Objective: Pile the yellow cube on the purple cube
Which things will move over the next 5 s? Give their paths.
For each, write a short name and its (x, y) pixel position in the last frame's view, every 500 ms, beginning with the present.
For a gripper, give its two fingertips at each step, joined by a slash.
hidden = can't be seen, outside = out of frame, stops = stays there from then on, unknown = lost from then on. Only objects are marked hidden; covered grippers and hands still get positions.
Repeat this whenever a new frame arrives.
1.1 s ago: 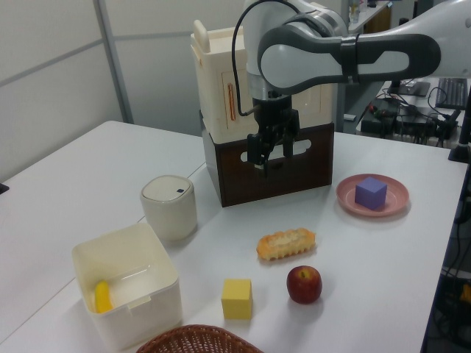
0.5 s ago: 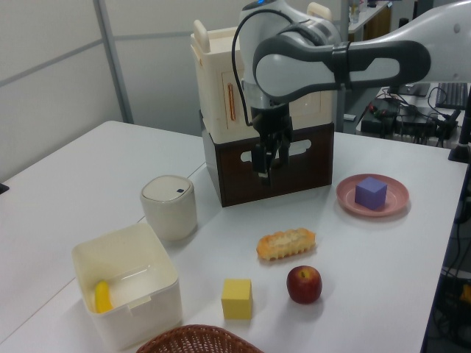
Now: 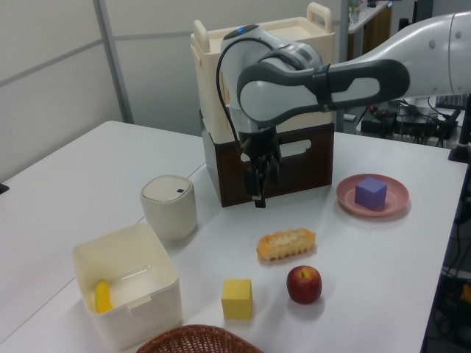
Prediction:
yellow cube: (237, 299) (237, 299) (236, 299) (235, 299) (235, 299) (235, 298) (243, 278) (275, 228) (328, 182) (360, 173) (371, 174)
gripper: (275, 184)/(262, 206) (262, 222)/(251, 247) (256, 267)/(249, 295) (252, 274)/(245, 303) (248, 269)/(243, 297) (246, 279)/(241, 307) (247, 280)/(244, 297) (280, 211)/(277, 225) (344, 170)/(344, 181) (373, 162)/(374, 172) (378, 163)/(380, 173)

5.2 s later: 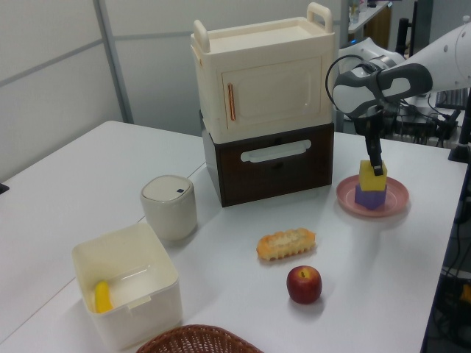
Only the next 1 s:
gripper: (379, 162)/(381, 174) (377, 146)/(379, 163) (343, 136)/(338, 156)

